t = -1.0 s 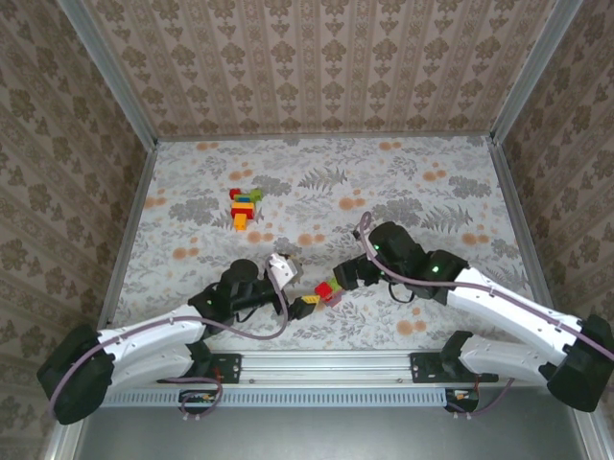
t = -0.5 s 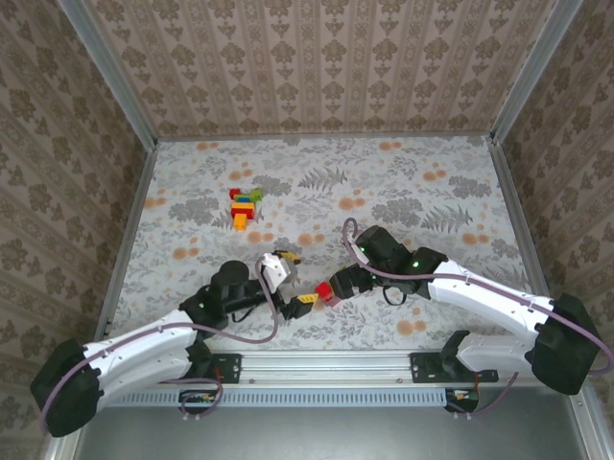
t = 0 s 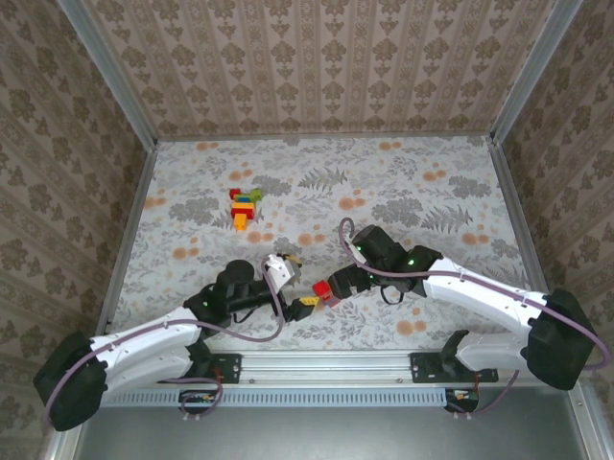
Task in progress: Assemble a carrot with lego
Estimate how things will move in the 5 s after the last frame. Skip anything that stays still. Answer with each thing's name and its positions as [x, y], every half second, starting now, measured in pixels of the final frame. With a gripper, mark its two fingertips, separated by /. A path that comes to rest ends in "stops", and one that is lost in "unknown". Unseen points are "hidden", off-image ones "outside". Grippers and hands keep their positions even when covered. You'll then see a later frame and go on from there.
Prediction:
robot's left gripper: [303, 265]/[319, 297] [304, 267]/[319, 299] [304, 268]/[319, 299] [305, 268]/[319, 299] [305, 267]/[320, 299] [305, 267]/[320, 299] [305, 267]/[320, 299] [305, 267]/[320, 299] [307, 269]/[321, 301] [316, 272]/[326, 306] [322, 268]/[331, 300]
robot's right gripper: [332, 285]/[360, 271] [330, 281]/[358, 267] [328, 282]/[357, 267] [330, 281]/[358, 267] [330, 282]/[359, 268] [330, 282]/[359, 268] [329, 283]/[358, 270] [328, 283]/[357, 270] [338, 282]/[368, 268] [337, 279]/[368, 265] [334, 269]/[365, 254]

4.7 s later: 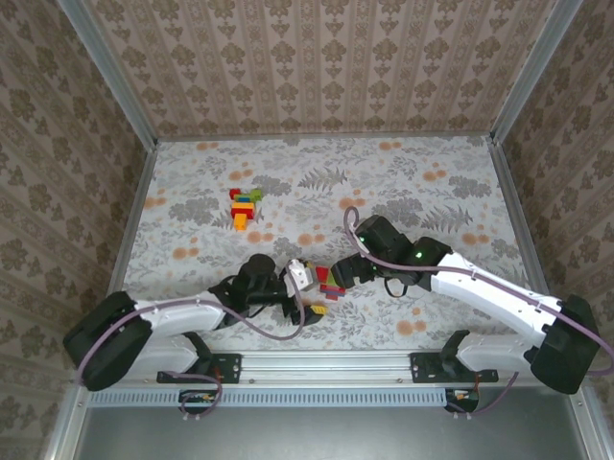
red, blue and green lego assembly: [331, 283] [333, 283] [333, 283] [329, 258] [320, 227] [311, 202] [300, 212] stops
robot's left gripper: [319, 274]/[329, 307] [328, 265]/[336, 297] [332, 277]/[335, 290] [327, 265]/[329, 274] [325, 210]/[330, 215] [307, 200]/[314, 202] [297, 211]/[304, 211] [297, 211]/[307, 211] [287, 208]/[310, 207] [208, 206]/[237, 200] [176, 219]/[208, 210]
robot's right gripper: [335, 273]/[366, 259] [334, 268]/[365, 253] [335, 267]/[366, 252] [348, 257]/[382, 244] [360, 252]/[394, 241] [363, 254]/[396, 242] [364, 258]/[397, 245] [363, 259]/[396, 246] [363, 259]/[396, 247] [393, 226]/[431, 223] [406, 224]/[441, 221]

